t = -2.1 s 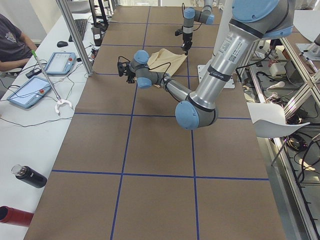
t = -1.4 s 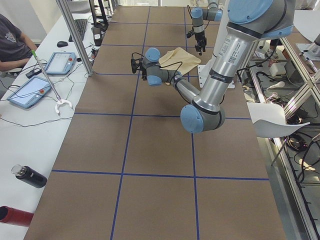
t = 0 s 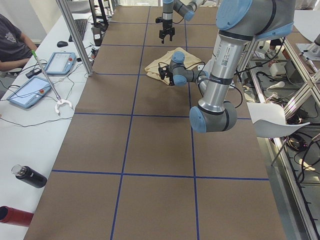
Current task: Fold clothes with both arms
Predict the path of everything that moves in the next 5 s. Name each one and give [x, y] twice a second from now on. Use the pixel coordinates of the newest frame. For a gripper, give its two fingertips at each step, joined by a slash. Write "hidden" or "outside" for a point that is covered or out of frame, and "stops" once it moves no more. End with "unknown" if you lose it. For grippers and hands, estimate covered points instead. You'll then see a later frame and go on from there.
pale yellow shirt: [173, 64] [172, 64] [172, 64] [170, 65] [162, 71] [155, 77] [151, 80] stops
robot's left gripper: [170, 85]/[168, 78] [168, 85]/[166, 79] [166, 82]/[166, 81] [156, 82]/[156, 82] [133, 88]/[133, 88] [122, 85]/[122, 82] [126, 83]/[126, 75] stops
robot's right gripper: [163, 44]/[171, 41] [163, 44]/[171, 42] [163, 45]/[171, 42] [163, 45]/[171, 42] [163, 45]/[170, 43] [160, 51]/[168, 49] [165, 59]/[173, 57] [166, 66]/[174, 64] [167, 69]/[174, 67] [168, 70]/[174, 68] [170, 70]/[172, 69]

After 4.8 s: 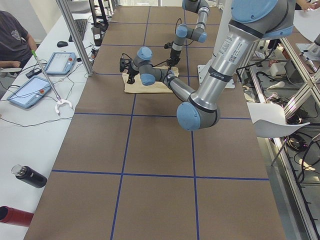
pale yellow shirt: [151, 80] [151, 80] [152, 80] [152, 79] [153, 79] [153, 79] [153, 79] [153, 78] [157, 77] [160, 75] [161, 74]
robot's left gripper: [128, 83]/[128, 74] [128, 83]/[128, 75] [141, 85]/[139, 75] [165, 86]/[161, 75] [171, 88]/[166, 78] [175, 89]/[170, 81] [180, 90]/[175, 82] [181, 90]/[177, 84] [179, 85]/[178, 85] [187, 75]/[187, 74] [179, 69]/[179, 69]
robot's right gripper: [169, 70]/[173, 69] [171, 69]/[171, 69] [171, 66]/[172, 66] [172, 65]/[173, 65] [173, 65]/[173, 65] [173, 65]/[173, 65] [173, 65]/[173, 65] [173, 65]/[173, 65] [173, 65]/[173, 65] [178, 58]/[178, 58] [173, 52]/[173, 52]

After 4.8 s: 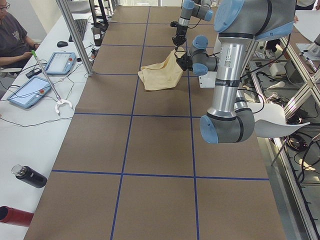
pale yellow shirt: [162, 74] [158, 75] [153, 76] stops
robot's left gripper: [187, 69]/[187, 69] [163, 73]/[162, 73] [146, 83]/[145, 82] [135, 91]/[132, 83] [135, 88]/[133, 79] [132, 96]/[135, 84] [126, 122]/[136, 110] [127, 151]/[138, 138] [128, 161]/[137, 147] [128, 161]/[136, 146] [130, 160]/[138, 145]
robot's right gripper: [178, 51]/[178, 51] [160, 56]/[161, 56] [146, 63]/[146, 63] [126, 59]/[132, 57] [126, 49]/[134, 46] [133, 32]/[137, 29] [145, 19]/[146, 15] [152, 12]/[152, 8] [156, 8]/[155, 4] [159, 5]/[158, 1] [161, 5]/[161, 0]

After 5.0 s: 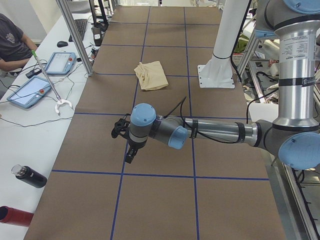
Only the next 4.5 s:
robot's left gripper: [130, 160]/[138, 145] [131, 159]/[139, 144] [131, 158]/[139, 143] [132, 159]/[140, 143] [132, 157]/[140, 142] [135, 157]/[143, 141] [135, 154]/[144, 139] [138, 151]/[146, 136] [137, 156]/[145, 140] [137, 161]/[145, 145]

